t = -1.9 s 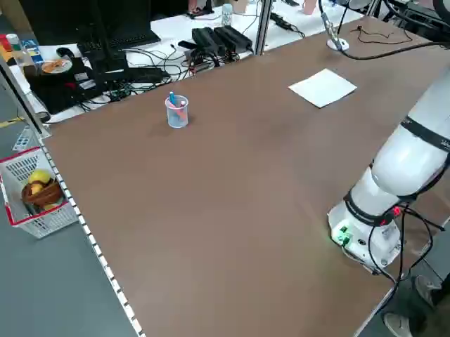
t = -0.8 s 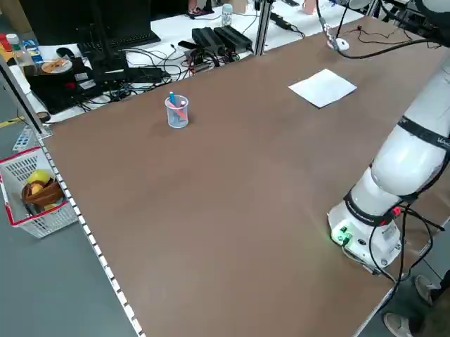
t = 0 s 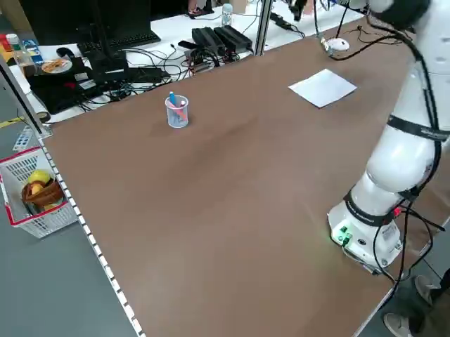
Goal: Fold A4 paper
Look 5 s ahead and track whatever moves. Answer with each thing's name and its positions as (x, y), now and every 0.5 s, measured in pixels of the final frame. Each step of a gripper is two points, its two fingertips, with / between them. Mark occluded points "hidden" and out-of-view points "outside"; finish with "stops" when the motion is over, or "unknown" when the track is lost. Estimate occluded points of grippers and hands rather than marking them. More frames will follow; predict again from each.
left gripper: (295, 20)/(299, 20) (296, 41)/(299, 42) (296, 62)/(299, 63) (296, 80)/(299, 81) (295, 85)/(298, 86) (295, 90)/(297, 91) stops
right gripper: outside outside outside (355, 69)/(358, 71) (352, 76)/(356, 78) (349, 83)/(353, 84) (349, 79)/(352, 81) (348, 76)/(351, 77) (347, 72)/(350, 74) (344, 68)/(347, 69) (342, 68)/(345, 69)

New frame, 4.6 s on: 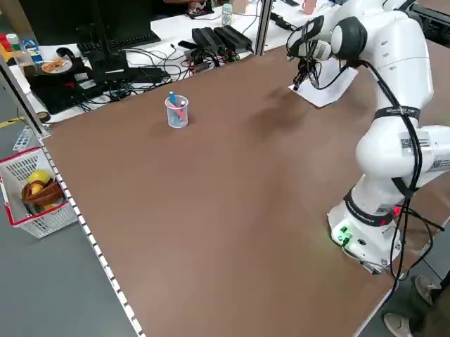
white paper sheet: (324, 83) (322, 83) (321, 83) (319, 83) (317, 83) (316, 84) (316, 86) (316, 87) (316, 89) stops
left gripper: (295, 90)/(297, 91) (295, 90)/(297, 91) (295, 90)/(297, 91) (295, 89)/(297, 90) (295, 88)/(297, 89) (292, 86)/(295, 86) (289, 82)/(291, 82) (285, 78)/(288, 79) (282, 75)/(285, 76) (281, 73)/(283, 74) (275, 69)/(278, 71)
right gripper: (343, 67)/(346, 68) (342, 68)/(345, 69) (340, 69)/(343, 70) (338, 73)/(341, 75) (336, 78)/(339, 80) (336, 80)/(338, 82) (336, 80)/(339, 82) (336, 81)/(339, 82) (335, 85)/(338, 86) (333, 91)/(336, 93) (332, 94)/(335, 96)

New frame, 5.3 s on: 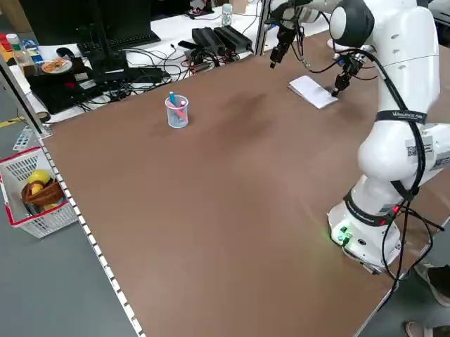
left gripper: (271, 67)/(274, 68) (262, 62)/(265, 63) (253, 57)/(256, 58) (241, 53)/(245, 54) (227, 51)/(233, 51) (218, 36)/(234, 35) (213, 27)/(236, 25) outside outside outside outside
right gripper: (332, 95)/(335, 96) (327, 92)/(330, 94) (323, 90)/(325, 91) (318, 87)/(321, 89) (313, 86)/(316, 87) (309, 83)/(312, 84) (314, 76)/(316, 77) (330, 62)/(332, 64) (346, 49)/(348, 51) (356, 41)/(358, 43) outside

